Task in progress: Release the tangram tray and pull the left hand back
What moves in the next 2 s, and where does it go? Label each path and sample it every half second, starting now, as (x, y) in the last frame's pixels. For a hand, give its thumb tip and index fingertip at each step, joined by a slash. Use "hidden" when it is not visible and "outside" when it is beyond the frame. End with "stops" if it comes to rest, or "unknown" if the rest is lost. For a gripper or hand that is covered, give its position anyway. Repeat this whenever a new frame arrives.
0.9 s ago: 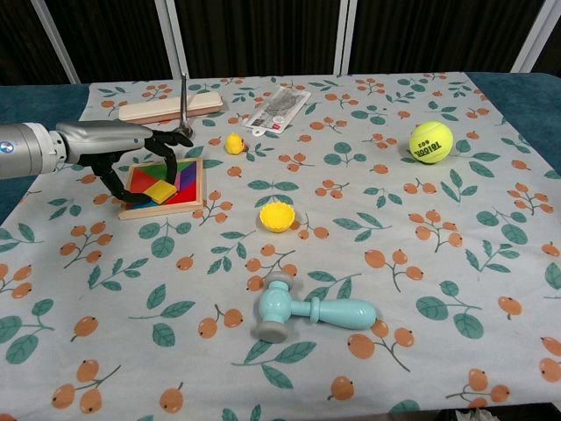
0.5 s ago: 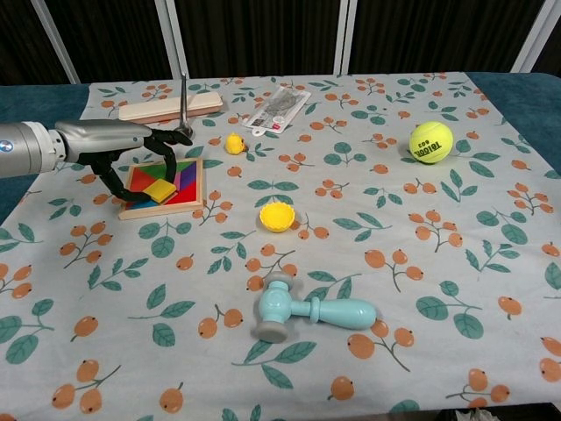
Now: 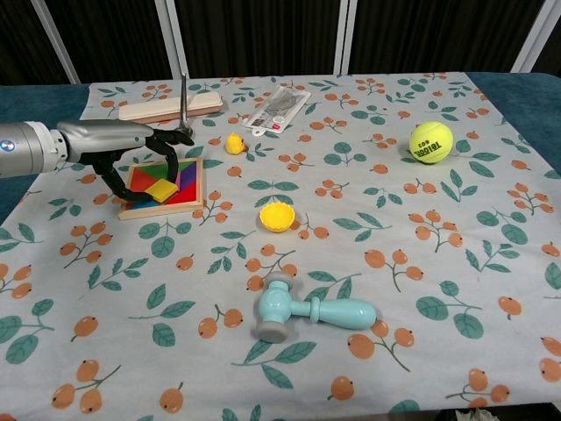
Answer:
five-fingered robot hand: (150, 197)/(171, 182) (150, 199)/(171, 183) (149, 191)/(177, 172) (130, 161)/(172, 116) (67, 144)/(105, 51)

